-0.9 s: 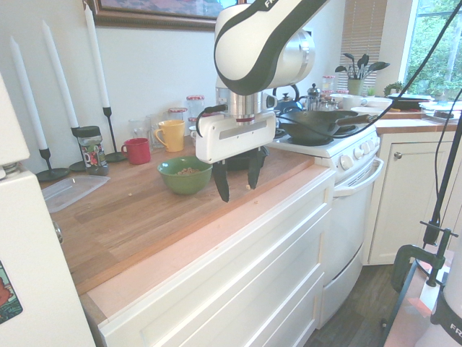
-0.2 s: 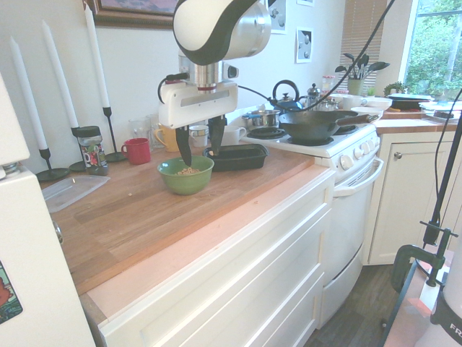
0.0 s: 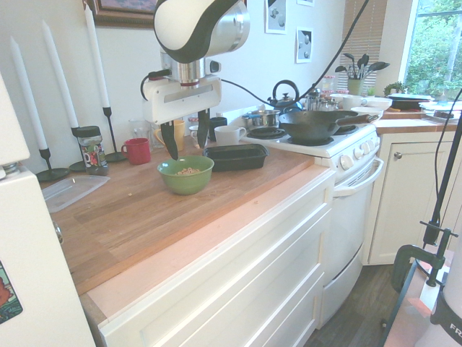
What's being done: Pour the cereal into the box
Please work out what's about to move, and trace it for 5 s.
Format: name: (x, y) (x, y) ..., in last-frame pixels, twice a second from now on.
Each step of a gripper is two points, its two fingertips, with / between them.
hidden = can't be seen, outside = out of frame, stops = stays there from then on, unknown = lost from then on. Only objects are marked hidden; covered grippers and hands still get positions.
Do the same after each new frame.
green bowl: (186, 175) (186, 175) (186, 175) (186, 175) (189, 174) (195, 172) (199, 159) (200, 139) (207, 132) (211, 130) (212, 131)
robot gripper: (175, 160)/(202, 149) (158, 174)/(182, 158) (168, 194)/(186, 173) (174, 197)/(188, 175) (182, 197)/(190, 177) (188, 193)/(193, 178) (188, 175)/(194, 165) (183, 149)/(194, 142) (187, 136)/(199, 134) (191, 130)/(202, 131) (193, 126)/(204, 129)

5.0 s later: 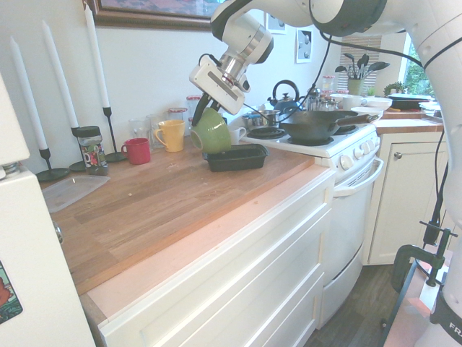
green bowl: (212, 131) (210, 129) (214, 126) (214, 124) (207, 125) (201, 126) (194, 127) (185, 148) (180, 167) (177, 176) (176, 177)
robot gripper: (193, 126)/(204, 129) (193, 119)/(205, 124) (199, 112)/(209, 119) (201, 106)/(210, 114) (192, 115)/(202, 120) (184, 124)/(194, 125) (175, 134)/(186, 131) (169, 162)/(177, 153) (168, 185)/(174, 173) (168, 196)/(174, 181) (167, 197)/(174, 180)

